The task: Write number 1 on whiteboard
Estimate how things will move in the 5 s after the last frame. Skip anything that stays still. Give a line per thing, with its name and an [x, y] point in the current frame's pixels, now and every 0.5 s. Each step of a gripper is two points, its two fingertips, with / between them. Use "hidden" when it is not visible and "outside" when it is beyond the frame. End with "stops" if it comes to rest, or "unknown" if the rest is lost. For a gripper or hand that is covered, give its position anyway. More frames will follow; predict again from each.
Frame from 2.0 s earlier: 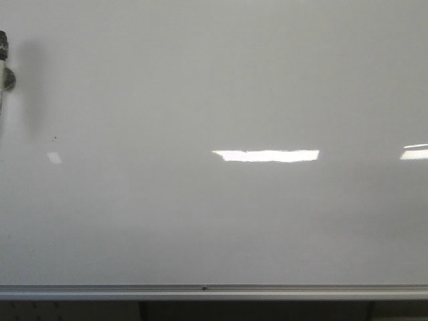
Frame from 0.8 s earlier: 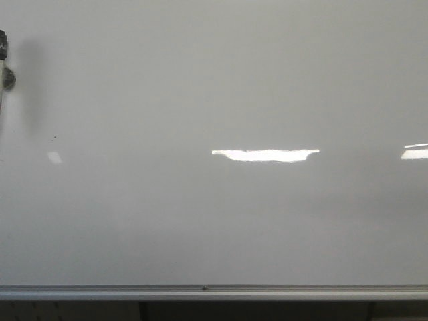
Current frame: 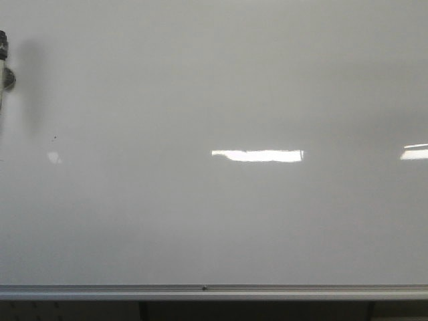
white marker with taped magnet: [2, 75] [2, 75] [2, 75] [2, 75] [2, 75] [2, 73] [2, 69] [33, 33] [81, 13] [129, 32] [136, 36]
left gripper: outside outside outside [0, 47]/[5, 84] [22, 63]/[19, 101] [33, 78]/[22, 108] [24, 80]/[6, 107] [39, 63]/[30, 62] [75, 60]/[70, 41] [117, 91]/[111, 68] [124, 95]/[118, 70]
right gripper: outside outside outside outside outside outside outside outside [418, 37]/[427, 43] outside [211, 26]/[186, 8]

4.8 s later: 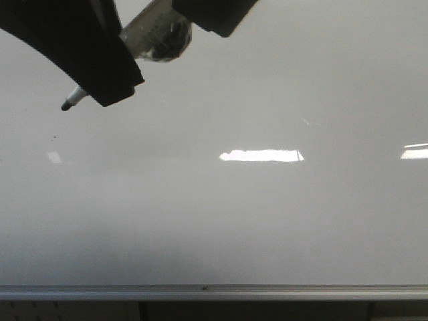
white marker with taped magnet: [135, 37] [136, 35] [260, 53] hidden hidden hidden [427, 45] [427, 70] [426, 101] [310, 72] [306, 68]
left gripper: [123, 96]/[117, 71] [124, 94]/[118, 70] [77, 28]/[54, 16] outside outside outside outside outside outside [152, 17]/[121, 6] [240, 87]/[211, 70]
right gripper: [213, 29]/[186, 11] [209, 21]/[185, 4] [307, 39]/[284, 24] outside outside outside [427, 19]/[427, 48] outside outside [388, 55]/[372, 33] [384, 53]/[368, 30]

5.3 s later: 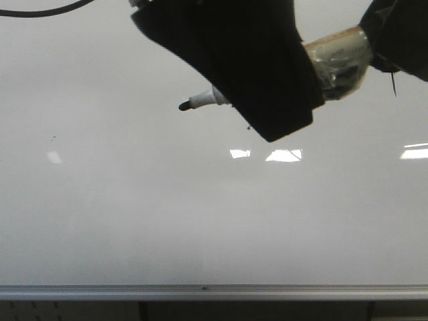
white marker with taped magnet: [304, 66] [303, 70] [96, 0] hidden hidden hidden [0, 78] stops
left gripper: [293, 130]/[266, 110] [282, 113]/[265, 100] [110, 10]/[88, 11] outside outside [7, 58]/[0, 84] [17, 74]/[1, 105] [6, 68]/[2, 106] outside outside outside

